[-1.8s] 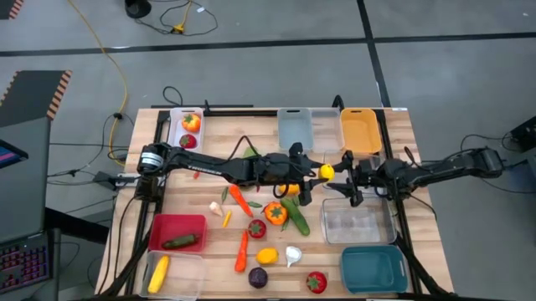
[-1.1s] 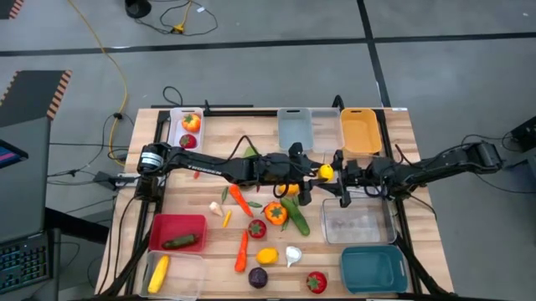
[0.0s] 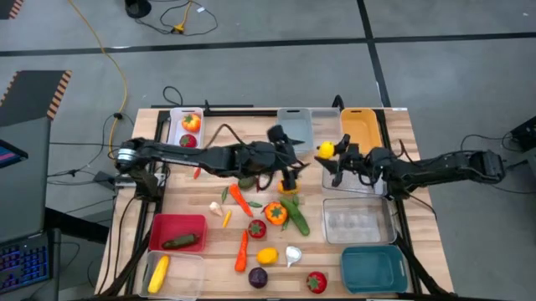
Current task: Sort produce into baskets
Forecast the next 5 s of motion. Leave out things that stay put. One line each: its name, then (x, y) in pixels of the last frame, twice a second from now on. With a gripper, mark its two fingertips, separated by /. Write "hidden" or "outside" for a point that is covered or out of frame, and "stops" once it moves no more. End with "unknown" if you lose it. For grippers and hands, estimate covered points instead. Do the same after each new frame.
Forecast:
yellow lemon: (326, 150) (334, 129) (353, 124) (358, 126) stops
robot's left gripper: (303, 143)/(308, 162) (275, 141)/(280, 159) (272, 141)/(276, 159) (273, 143)/(277, 161) (273, 161)/(274, 179) (247, 182)/(247, 199) (233, 199)/(234, 216) (229, 204)/(232, 220) (229, 207)/(231, 218) (228, 209)/(230, 216) (229, 212)/(230, 214)
robot's right gripper: (314, 154)/(317, 146) (324, 133)/(331, 127) (349, 127)/(357, 122) (356, 128)/(367, 123) stops

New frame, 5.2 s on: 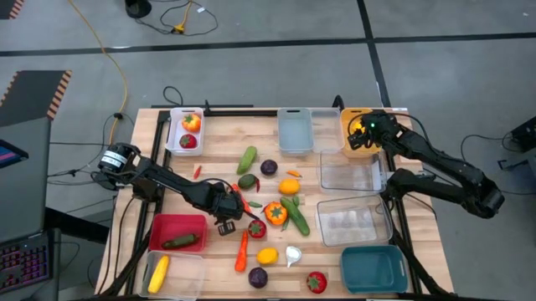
yellow baby corn: hidden hidden (210, 246) (184, 271) stops
robot's left gripper: (229, 212)/(230, 214) (235, 217)/(235, 218) (219, 248)/(219, 250) (190, 269)/(191, 271) (189, 265)/(191, 275) (212, 242)/(215, 253) (230, 195)/(234, 205) (224, 191)/(229, 199) (220, 191)/(226, 199) (224, 195)/(226, 197) (225, 193)/(226, 194)

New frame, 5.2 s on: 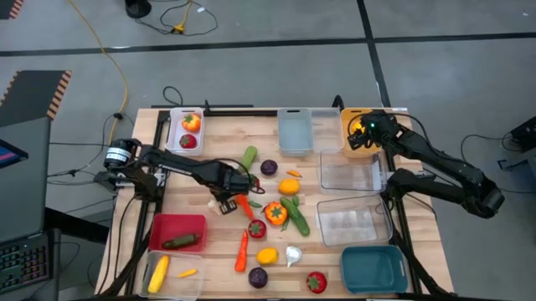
robot's left gripper: (222, 191)/(223, 192) (210, 192)/(210, 194) (193, 217)/(194, 219) (183, 230)/(183, 231) (182, 228)/(183, 235) (200, 199)/(203, 210) (193, 177)/(199, 187) (190, 172)/(199, 176) (195, 173)/(202, 176) (202, 174)/(203, 174) (206, 177)/(206, 178)
robot's right gripper: (356, 129)/(368, 123) (356, 129)/(368, 123) (344, 137)/(354, 131) (328, 142)/(334, 134) (320, 162)/(323, 152) (315, 175)/(315, 163) (316, 182)/(315, 170) (315, 177)/(315, 165) stops

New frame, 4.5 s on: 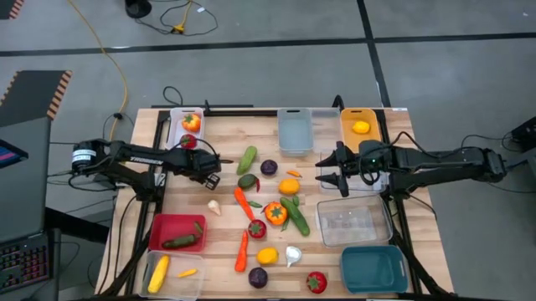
robot's left gripper: (202, 174)/(203, 174) (206, 177)/(206, 178) (201, 212)/(201, 212) (182, 234)/(183, 237) (187, 221)/(189, 232) (188, 220)/(190, 232) stops
robot's right gripper: (315, 177)/(315, 165) (315, 177)/(315, 165) (306, 180)/(305, 168) (282, 192)/(282, 179) (253, 199)/(254, 186) (240, 201)/(242, 188) (241, 200)/(244, 188) (240, 202)/(244, 191) (242, 195)/(248, 185) (241, 203)/(248, 193) (240, 209)/(247, 199)

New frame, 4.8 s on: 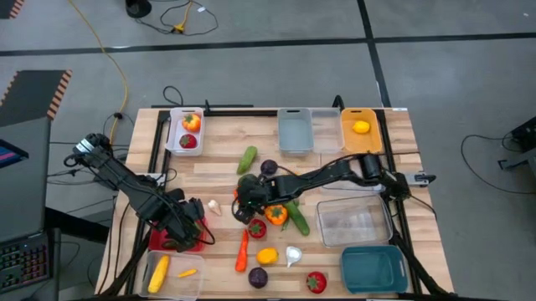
large orange carrot: (243, 202) (242, 202) (242, 202) (242, 193) (241, 183) (258, 189) (269, 199) (270, 202) (270, 205) (268, 204) (264, 201)
robot's left gripper: (189, 218)/(192, 230) (190, 218)/(193, 229) (190, 218)/(193, 229) (191, 217)/(194, 228) (214, 197)/(218, 209) stops
robot's right gripper: (239, 207)/(246, 197) (242, 209)/(248, 200) (245, 205)/(247, 202) (240, 196)/(243, 191) (245, 189)/(246, 183) (263, 194)/(264, 188) (272, 205)/(274, 201) (276, 206)/(278, 202) (276, 209)/(279, 202) (275, 209)/(277, 201) (267, 207)/(272, 196)

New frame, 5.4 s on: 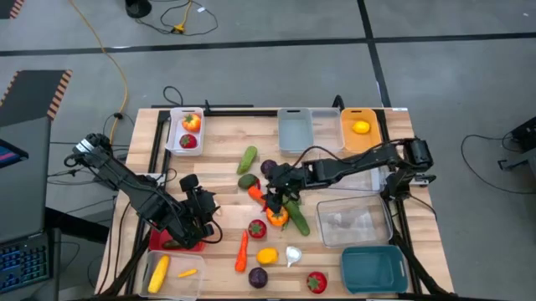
large orange carrot: (261, 199) (250, 202) (250, 202) (249, 199) hidden hidden hidden hidden hidden (327, 134) (325, 132)
robot's left gripper: (216, 195)/(220, 206) (216, 195)/(220, 206) (216, 195)/(220, 206) (216, 195)/(220, 206) (216, 195)/(220, 206) (216, 195)/(220, 206) (216, 195)/(220, 206) (216, 195)/(220, 206) (216, 195)/(220, 206) (218, 200)/(222, 210) (227, 221)/(233, 229)
robot's right gripper: (261, 199)/(266, 188) (258, 210)/(263, 199) (260, 213)/(264, 203) (260, 208)/(261, 206) (269, 200)/(269, 197) (294, 166)/(295, 163) (308, 145)/(310, 142) (333, 127)/(335, 125) (337, 136)/(341, 132) (334, 136)/(340, 131) (329, 134)/(336, 129)

